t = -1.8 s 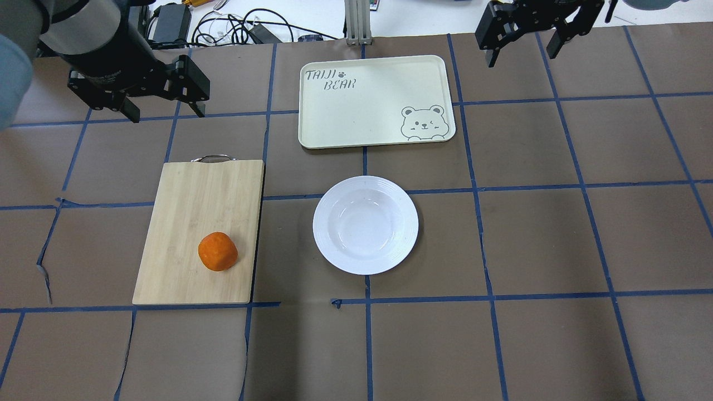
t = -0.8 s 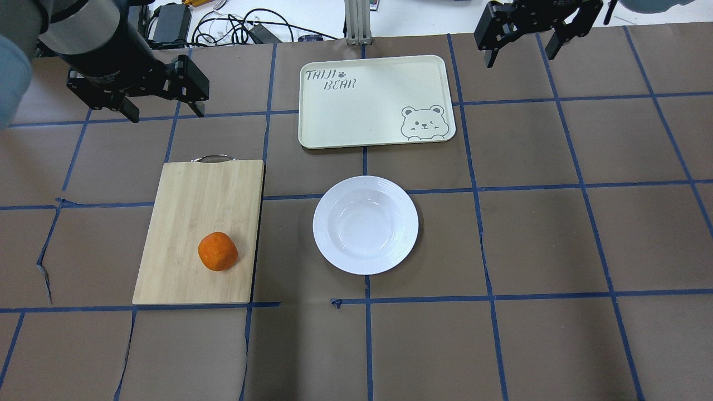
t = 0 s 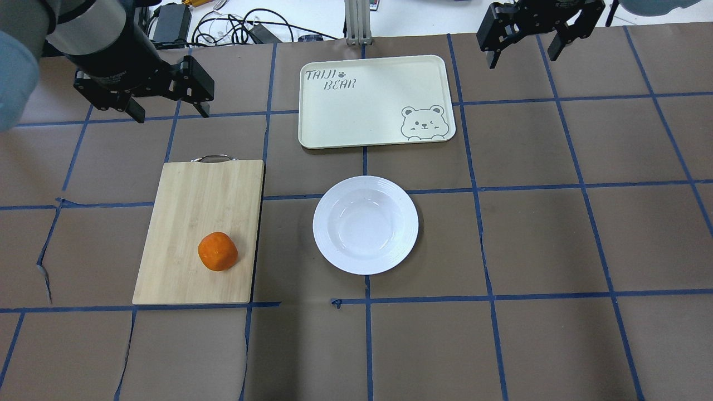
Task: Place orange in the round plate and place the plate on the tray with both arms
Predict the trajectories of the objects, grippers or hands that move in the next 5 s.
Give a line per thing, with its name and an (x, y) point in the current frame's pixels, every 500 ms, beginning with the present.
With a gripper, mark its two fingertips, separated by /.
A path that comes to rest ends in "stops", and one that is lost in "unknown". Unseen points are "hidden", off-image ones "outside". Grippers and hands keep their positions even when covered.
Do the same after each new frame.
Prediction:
orange: (218, 251) (218, 251) (218, 251) (218, 251) (219, 253) (232, 250) (276, 236) (321, 226) (357, 223) stops
robot's left gripper: (144, 119)/(204, 114) (153, 137)/(210, 132) (176, 178)/(226, 174) (192, 221)/(238, 221) (195, 250)/(239, 249) (205, 255)/(240, 254) (233, 239)/(267, 234) (314, 235)/(347, 223) (348, 236)/(379, 223) (333, 220)/(373, 207) (254, 166)/(307, 158)
robot's right gripper: (492, 64)/(548, 57) (493, 64)/(549, 58) (493, 65)/(549, 58) (493, 65)/(549, 58) (492, 65)/(548, 58) (492, 65)/(548, 59) (492, 65)/(548, 59) (492, 64)/(548, 57) (499, 60)/(555, 54) (497, 70)/(549, 70) (451, 118)/(493, 127)

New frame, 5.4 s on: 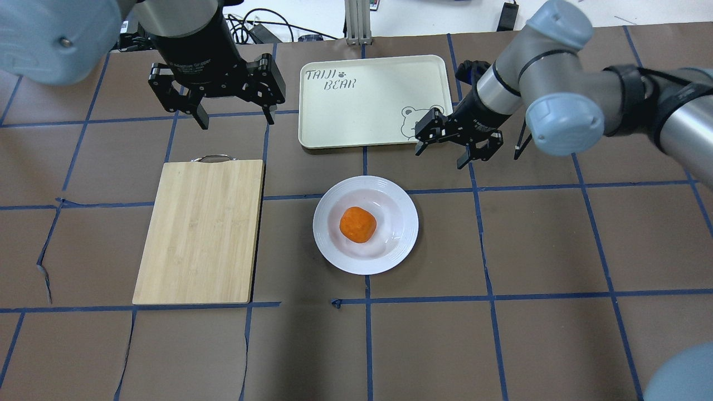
orange: (358, 224) (358, 224) (358, 224) (358, 224) (356, 223) (353, 219) (351, 196) (361, 138) (372, 99) (372, 91) (368, 90)
white round plate: (365, 225) (365, 225) (365, 225) (365, 225) (364, 225) (360, 219) (359, 194) (368, 138) (380, 99) (380, 91) (375, 90)
robot's left gripper: (209, 128)/(270, 124) (189, 114)/(248, 111) (157, 120)/(218, 116) stops
robot's right gripper: (419, 151)/(458, 164) (397, 184)/(433, 199) (390, 207)/(423, 222) (389, 220)/(419, 234) (384, 223)/(410, 237) (384, 226)/(397, 233) (389, 204)/(391, 205) (401, 139)/(404, 141) (408, 102)/(410, 104) (407, 101)/(409, 103) (417, 81)/(443, 96)

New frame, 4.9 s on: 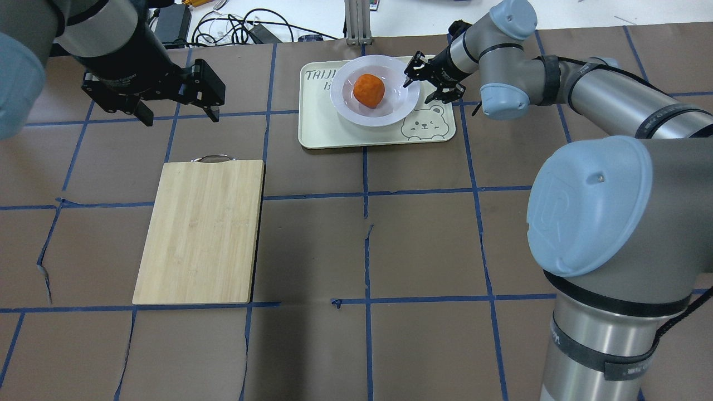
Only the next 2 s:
robot's right gripper: (409, 85)/(426, 99) (450, 68)/(488, 78) (484, 69)/(536, 71) (499, 88)/(557, 83) (500, 76)/(558, 71)

